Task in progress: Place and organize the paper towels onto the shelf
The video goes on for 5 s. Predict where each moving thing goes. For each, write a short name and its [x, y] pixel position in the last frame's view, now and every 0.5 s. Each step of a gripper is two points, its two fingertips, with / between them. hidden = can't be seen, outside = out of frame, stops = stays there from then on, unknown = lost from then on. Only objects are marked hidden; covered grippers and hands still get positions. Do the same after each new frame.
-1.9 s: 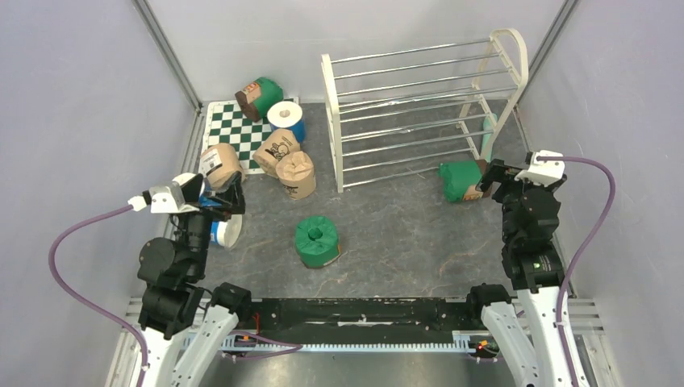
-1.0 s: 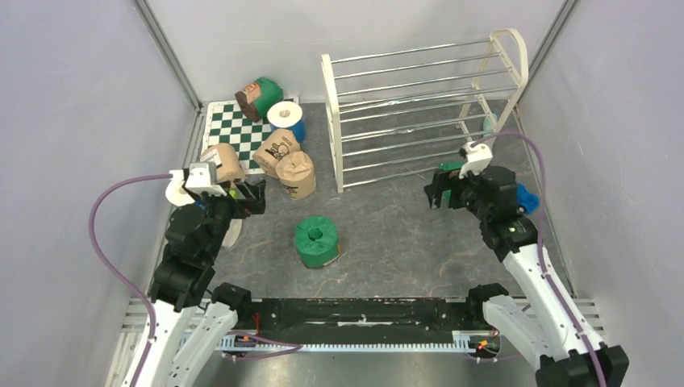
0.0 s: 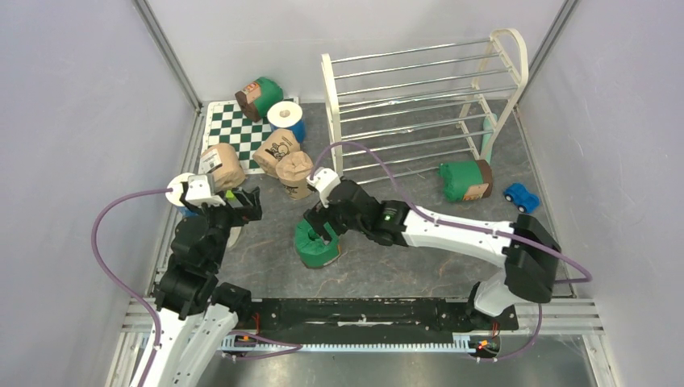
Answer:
green wrapped paper towel roll: [317, 242] [320, 237] [322, 232] [330, 222] [366, 189] [388, 141] [387, 101] [374, 83] [368, 76] stops
robot's left gripper: [223, 191]/[256, 187] [223, 191]/[256, 187] [223, 191]/[256, 187] [236, 189]/[268, 190] [273, 189]/[299, 203] [286, 188]/[310, 205] [273, 185]/[300, 200] stops
robot's right gripper: [316, 227]/[338, 205] [316, 233]/[334, 214] [322, 230]/[328, 224] [332, 202]/[337, 197] [375, 168]/[380, 164] [399, 116]/[406, 112] [414, 93]/[422, 89] [391, 74]/[399, 70] [388, 62]/[396, 59] [380, 65]/[393, 60] [379, 56]/[400, 48]

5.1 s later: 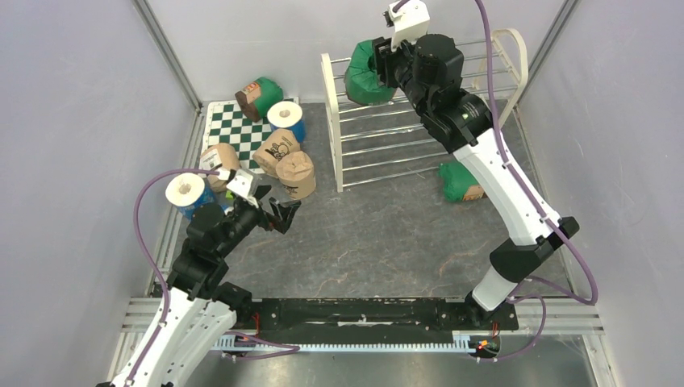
robot's right gripper: [379, 54]/[400, 47] [374, 44]/[397, 37] [373, 34]/[396, 29] [379, 30]/[406, 28] [376, 36]/[412, 30] [379, 65]/[417, 49] [373, 78]/[406, 55] [366, 74]/[396, 53] [362, 73]/[387, 56] [363, 76]/[387, 59] [365, 83]/[394, 64]

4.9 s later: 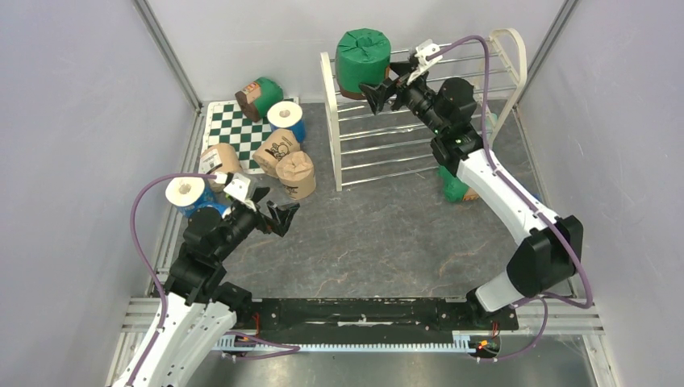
green wrapped paper towel roll: [466, 181] [466, 181] [466, 181] [466, 181] [460, 181] [441, 180] stops
robot's right gripper: [363, 83]/[391, 64] [417, 90]/[457, 80] [468, 159]/[504, 166] [489, 166]/[513, 183] [468, 172]/[485, 184] [435, 188]/[449, 198] [444, 176]/[469, 183] [440, 172]/[468, 177] [451, 176]/[477, 187] [441, 197]/[458, 209] [437, 189]/[451, 198]

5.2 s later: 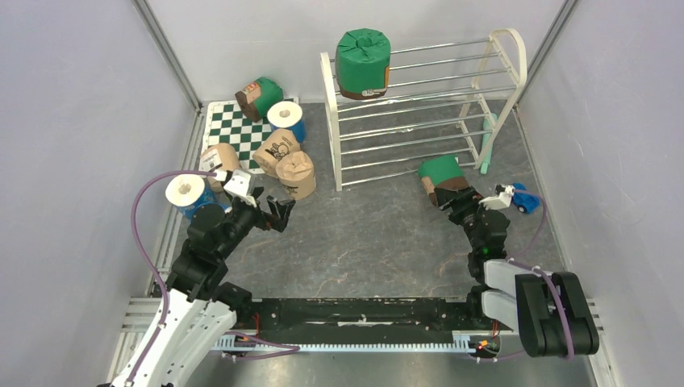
green wrapped paper towel roll: [444, 180] [444, 180] [439, 182] [432, 186] [409, 191] [374, 201] [361, 206] [356, 205] [350, 203] [330, 198] [327, 204]
robot's left gripper: [264, 188]/[293, 199] [264, 188]/[294, 199] [265, 188]/[294, 199] [270, 190]/[298, 201] [293, 195]/[313, 198] [317, 198]/[331, 194] [336, 199]/[347, 200] [340, 198]/[349, 200] [341, 197]/[342, 198] [323, 190]/[325, 190] [326, 195]/[328, 195]
robot's right gripper: [436, 188]/[450, 198] [437, 185]/[451, 194] [438, 186]/[450, 196] [437, 186]/[440, 188] [414, 198]/[415, 199] [386, 215]/[386, 215] [373, 218]/[373, 217] [368, 219]/[368, 218] [368, 223]/[368, 211] [366, 214]/[384, 187] [335, 243]/[351, 210]

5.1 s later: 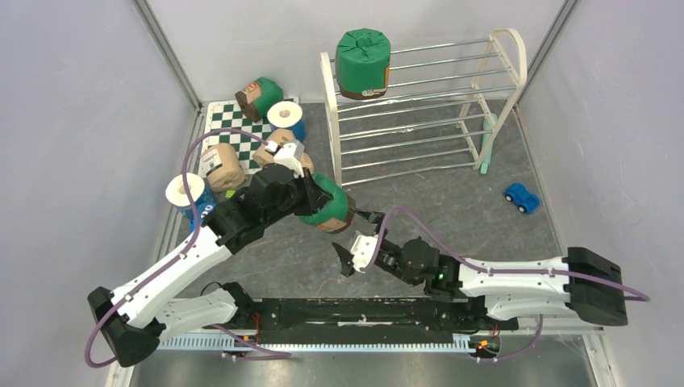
green wrapped paper towel roll: [327, 204] [332, 200] [334, 198] [340, 201] [354, 201] [378, 176] [410, 126] [430, 74] [428, 45] [426, 48] [423, 59]
robot's left gripper: [327, 195]/[329, 195] [330, 193]/[332, 193] [336, 191]/[338, 191] [332, 195]/[352, 194] [307, 174]/[337, 175] [254, 173]/[290, 172] [233, 185]/[270, 183] [230, 189]/[267, 188] stops
robot's right gripper: [333, 241]/[350, 208] [324, 228]/[345, 199] [326, 218]/[348, 194] [335, 218]/[351, 201] [348, 223]/[365, 205] [373, 200]/[395, 183] [399, 155]/[427, 141] [424, 89]/[456, 79] [413, 65]/[442, 55] [415, 66]/[443, 58] [411, 78]/[442, 69]

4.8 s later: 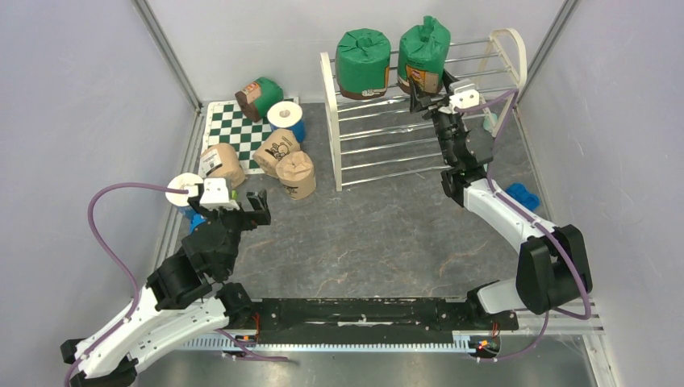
green wrapped paper towel roll: [259, 98] [259, 98] [259, 98] [259, 98] [259, 98] [259, 98] [259, 98] [260, 96] [261, 95] [263, 97] [265, 84]
robot's left gripper: [228, 191]/[264, 190] [228, 191]/[264, 190] [228, 191]/[264, 190] [248, 188]/[284, 189] [242, 156]/[268, 142] [240, 116]/[255, 96] [246, 115]/[257, 94] [245, 108]/[253, 89] [251, 97]/[255, 82] [255, 96]/[257, 83] [261, 92]/[263, 86]
robot's right gripper: [413, 76]/[439, 68] [411, 84]/[447, 73] [425, 99]/[465, 90] [429, 152]/[464, 142] [419, 179]/[450, 167] [418, 185]/[449, 172] [418, 186]/[449, 173] [416, 187]/[446, 174] [413, 189]/[442, 177] stops

